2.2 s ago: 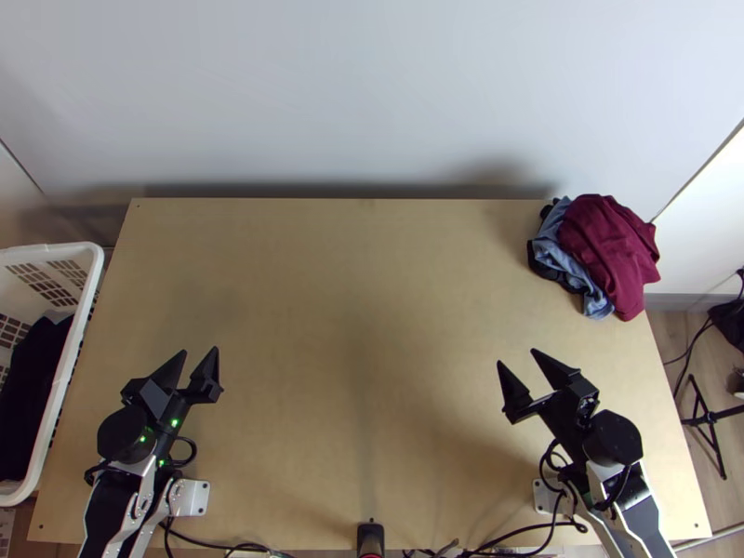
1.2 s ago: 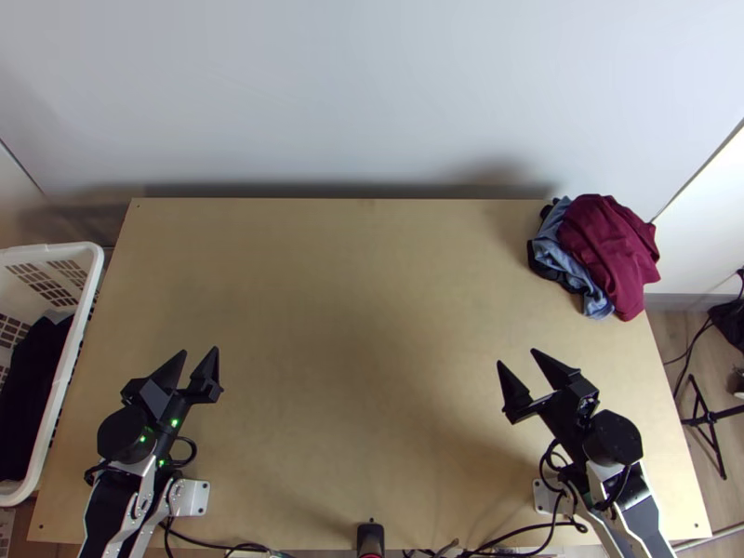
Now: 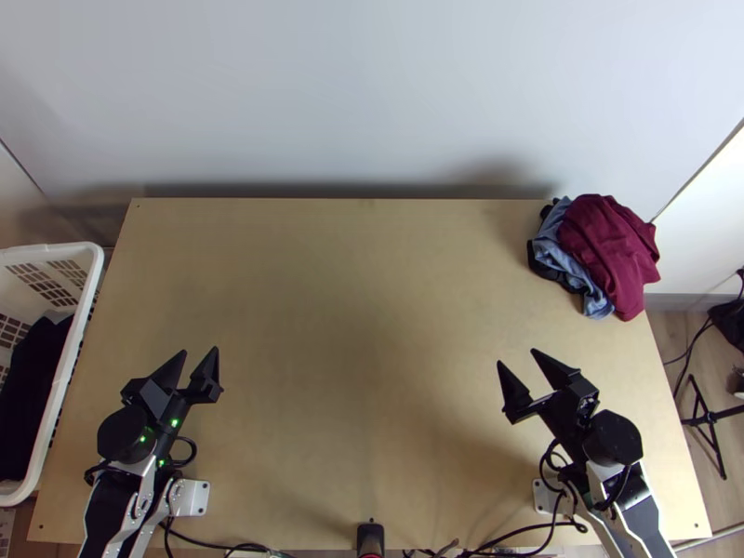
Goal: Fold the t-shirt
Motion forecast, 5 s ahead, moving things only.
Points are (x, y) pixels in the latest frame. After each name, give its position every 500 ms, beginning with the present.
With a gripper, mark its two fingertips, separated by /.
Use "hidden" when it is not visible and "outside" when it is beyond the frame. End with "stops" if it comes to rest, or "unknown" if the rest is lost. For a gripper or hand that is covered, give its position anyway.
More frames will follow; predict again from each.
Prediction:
robot's left gripper: (192, 357)/(224, 353) (198, 357)/(231, 356) (193, 360)/(230, 358) (167, 354)/(205, 346) (152, 352)/(192, 342) (148, 324)/(194, 319) (128, 265)/(177, 260) (97, 199)/(146, 189) (89, 220)/(131, 205) (36, 264)/(74, 243) (1, 310)/(37, 288)
robot's right gripper: (495, 362)/(531, 349) (483, 372)/(517, 354) (463, 397)/(492, 368) (511, 350)/(553, 343) (547, 336)/(593, 341) (570, 296)/(621, 304) (595, 206)/(650, 219) (549, 166)/(604, 171) (514, 196)/(564, 200) (496, 219)/(546, 218) (482, 235)/(530, 229)

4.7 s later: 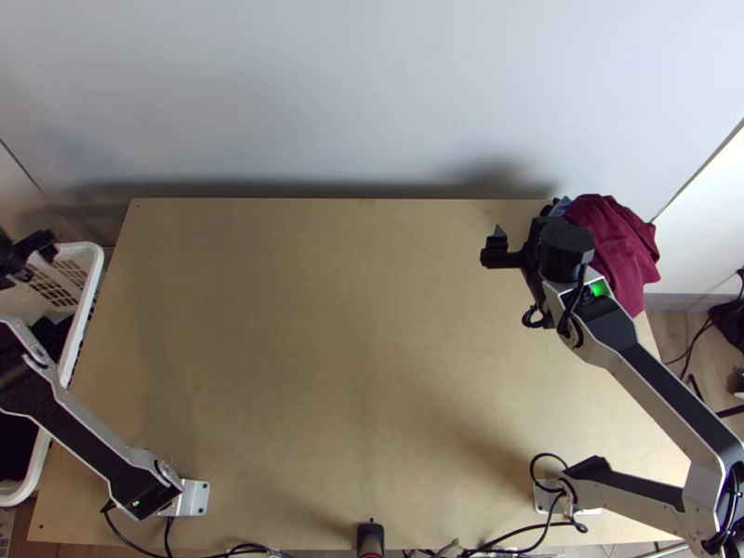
dark navy t-shirt: (27, 395) (27, 395) (27, 395) (27, 395) (27, 395) (27, 395) (27, 393) (28, 386) (47, 352) (71, 310) (107, 278)
robot's left gripper: (16, 284)/(53, 262) outside/(34, 304) (19, 357)/(51, 337) (38, 354)/(69, 337) (42, 337)/(73, 323) (45, 339)/(76, 328) (55, 330)/(55, 330) (36, 324)/(36, 324) (31, 293)/(31, 293) (57, 239)/(57, 239) (149, 213)/(149, 213)
robot's right gripper: (492, 225)/(541, 222) (472, 249)/(519, 239) (468, 252)/(516, 238) (475, 250)/(525, 235) (474, 244)/(524, 228) (473, 239)/(524, 223) (475, 244)/(524, 229) (472, 241)/(521, 226) (469, 235)/(518, 219) (474, 233)/(526, 218) (496, 245)/(549, 233)

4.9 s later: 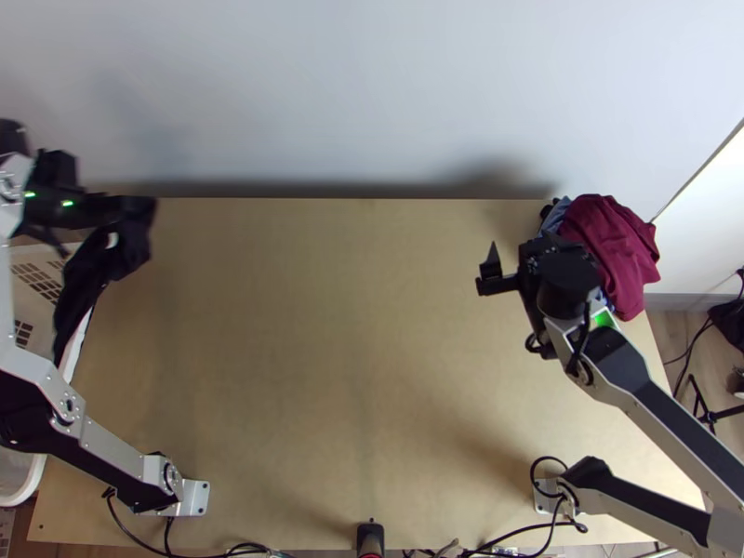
dark navy t-shirt: (91, 277) (172, 285) (253, 294) (334, 289) (369, 296) stops
robot's left gripper: (128, 217)/(128, 217) (245, 232)/(245, 232) (340, 247)/(340, 247) (407, 215)/(407, 215) (413, 239)/(426, 244) (346, 231)/(382, 240) (289, 238)/(329, 245) (263, 248)/(304, 254) (248, 254)/(290, 259) (245, 256)/(286, 261) (236, 266)/(278, 271)
robot's right gripper: (491, 241)/(544, 229) (513, 257)/(567, 248) (522, 274)/(576, 267) (529, 279)/(582, 274) (536, 280)/(588, 277) (533, 295)/(585, 291) (492, 335)/(535, 329) (456, 344)/(494, 337) (428, 339)/(465, 330) (427, 339)/(457, 332) (441, 313)/(441, 313)

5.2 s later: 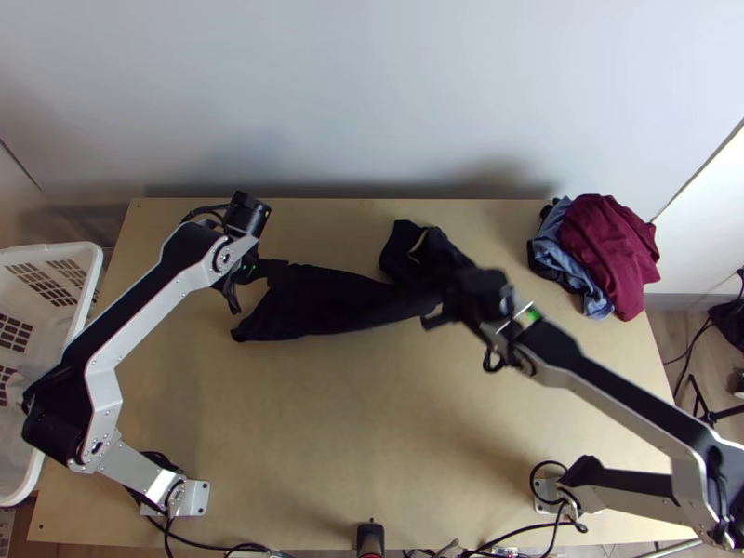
dark navy t-shirt: (370, 291) (363, 285) (363, 284) (363, 284) (365, 285) (370, 284) (375, 280) (377, 281) (377, 282) (378, 282) (383, 282)
robot's left gripper: (232, 273)/(273, 279) (228, 296)/(269, 305) (228, 343)/(267, 351) (247, 352)/(283, 349) (265, 355)/(287, 349) (276, 345)/(279, 344) (242, 295)/(245, 293) (273, 365)/(296, 359) (284, 374)/(309, 371) (288, 362)/(313, 359) (313, 363)/(313, 363)
robot's right gripper: (443, 284)/(444, 284) (449, 228)/(450, 228) (446, 223)/(447, 223) (450, 224)/(450, 224) (451, 227)/(452, 226) (463, 226)/(464, 226) (479, 212)/(480, 212) (480, 216)/(481, 216) stops

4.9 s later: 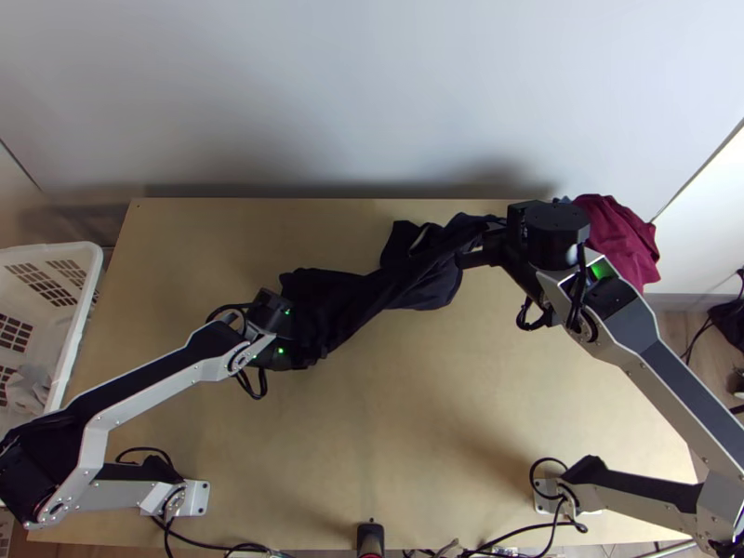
dark navy t-shirt: (380, 284) (393, 275) (388, 259) (409, 223) (428, 241) (429, 303) (430, 364) (398, 367) (373, 363) (357, 350) (354, 336)
robot's left gripper: (311, 364)/(312, 364) (307, 327)/(307, 327) (256, 244)/(256, 244) (154, 184)/(154, 184) (48, 167)/(48, 167) (72, 267)/(72, 267) (72, 328)/(72, 328) (104, 344)/(104, 344) (133, 285)/(133, 285) (172, 251)/(172, 251) (215, 234)/(215, 234)
robot's right gripper: (483, 219)/(484, 219) (496, 211)/(497, 211) (524, 176)/(525, 176) (652, 77)/(653, 77) outside outside outside outside (537, 215)/(538, 214) (475, 214)/(476, 213) (476, 192)/(477, 191)

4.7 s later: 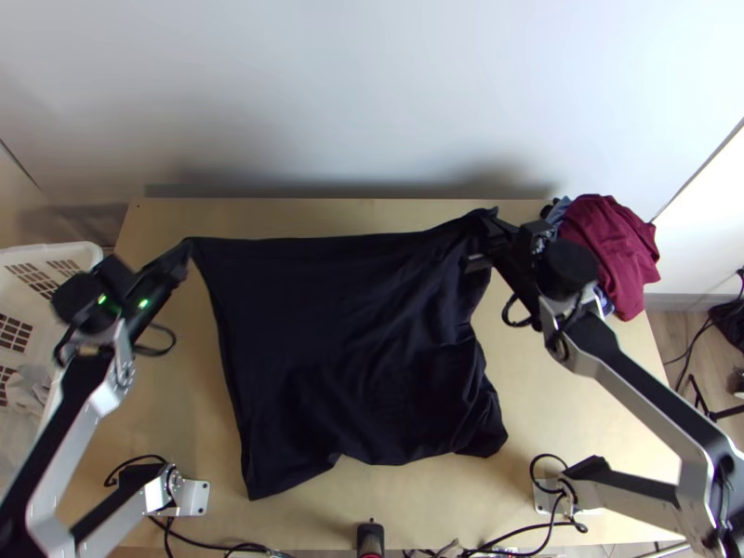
dark navy t-shirt: (351, 345) (356, 330) (361, 314) (364, 306) (363, 308) (362, 310) (362, 314) (363, 320) (363, 326) (363, 331) (363, 335)
robot's left gripper: (194, 242)/(194, 242) (222, 225)/(222, 225) (232, 209)/(232, 209) (239, 209)/(239, 209) (245, 213)/(245, 213) (245, 212)/(245, 212) (246, 224)/(246, 224) (252, 241)/(252, 241) (246, 273)/(246, 273) (243, 294)/(243, 294) (238, 317)/(252, 314)
robot's right gripper: (474, 208)/(474, 208) (477, 179)/(477, 179) (469, 164)/(469, 164) (464, 172)/(464, 172) (461, 189)/(462, 189) (458, 190)/(458, 190) (463, 199)/(464, 199) (462, 220)/(463, 220) (462, 253)/(462, 253) (459, 291)/(460, 290) (447, 318)/(464, 310)

